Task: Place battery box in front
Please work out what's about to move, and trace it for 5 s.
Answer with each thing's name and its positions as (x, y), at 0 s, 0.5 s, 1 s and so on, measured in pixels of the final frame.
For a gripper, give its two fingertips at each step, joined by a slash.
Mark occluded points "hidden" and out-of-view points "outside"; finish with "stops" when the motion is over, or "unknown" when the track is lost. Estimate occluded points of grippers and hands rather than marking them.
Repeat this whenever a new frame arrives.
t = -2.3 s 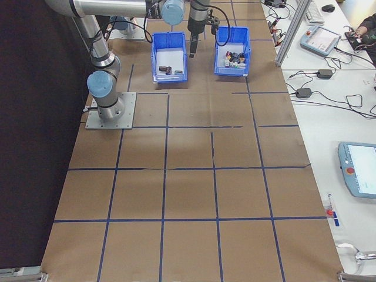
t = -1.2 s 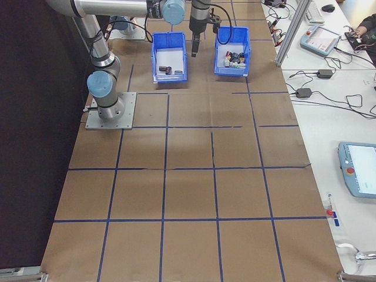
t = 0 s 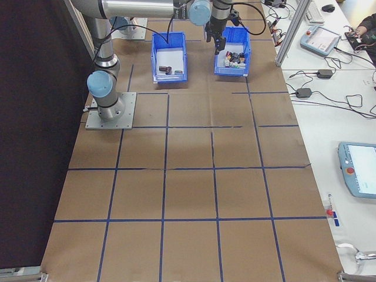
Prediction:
blue bin with dark batteries: (169, 57) (169, 57) (169, 57) (169, 57) (169, 57) (169, 57) (169, 57) (169, 57) (169, 57) (170, 57) (176, 49)
blue bin with colourful push buttons: (232, 52) (232, 52) (232, 52) (232, 52) (232, 52) (232, 52) (234, 52) (239, 52) (242, 56) (238, 75) (229, 86)
robot's left gripper: outside outside outside (153, 4)/(166, 8) (146, 20)/(159, 23) (148, 32)/(162, 34) (149, 42)/(163, 43) (149, 43)/(163, 45) (151, 47)/(163, 48) (157, 49)/(157, 49) (160, 44)/(160, 44)
robot's right gripper: (209, 43)/(216, 54) (217, 36)/(230, 45) (220, 30)/(234, 35) (214, 29)/(228, 32) (210, 38)/(224, 39) (211, 44)/(219, 45) (216, 44)/(217, 44) (223, 39)/(223, 39) (228, 45)/(228, 45) (222, 64)/(222, 64) (210, 80)/(210, 80)

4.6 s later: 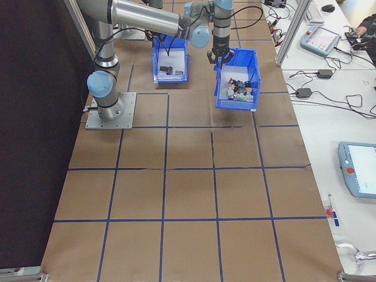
blue bin with dark batteries: (170, 57) (178, 46) (186, 35) (200, 29) (217, 30) (230, 38) (242, 46) (244, 51) (239, 54) stops
blue bin with colourful push buttons: (237, 79) (227, 87) (216, 96) (209, 95) (198, 93) (196, 93) (194, 92) (189, 87) (183, 80) (179, 73) (180, 67)
robot's left gripper: (157, 49)/(157, 49) (163, 42)/(163, 42) (173, 25)/(173, 25) (188, 17)/(188, 17) (207, 15)/(207, 15) (225, 22)/(225, 22) (235, 33)/(235, 33) (232, 42)/(237, 41) (223, 39)/(238, 34) (217, 30)/(232, 26) (207, 12)/(221, 12)
robot's right gripper: (220, 68)/(220, 68) (207, 83)/(207, 83) (198, 86)/(198, 86) (190, 86)/(190, 86) (178, 84)/(178, 84) (177, 84)/(177, 84) (177, 83)/(177, 83) (172, 81)/(172, 81) (167, 72)/(167, 72) (164, 66)/(164, 66) (164, 60)/(164, 60)

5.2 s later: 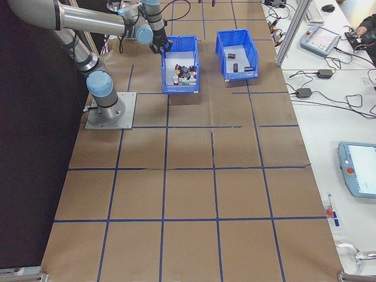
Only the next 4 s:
robot's left gripper: (201, 5)/(214, 7) outside/(200, 0) outside outside outside outside outside outside outside
robot's right gripper: (165, 58)/(165, 58) (166, 54)/(166, 54) (159, 54)/(173, 53) (160, 53)/(174, 52) (165, 45)/(180, 46) (181, 47)/(195, 51) (198, 46)/(205, 56) (203, 48)/(202, 60) (205, 46)/(203, 57)

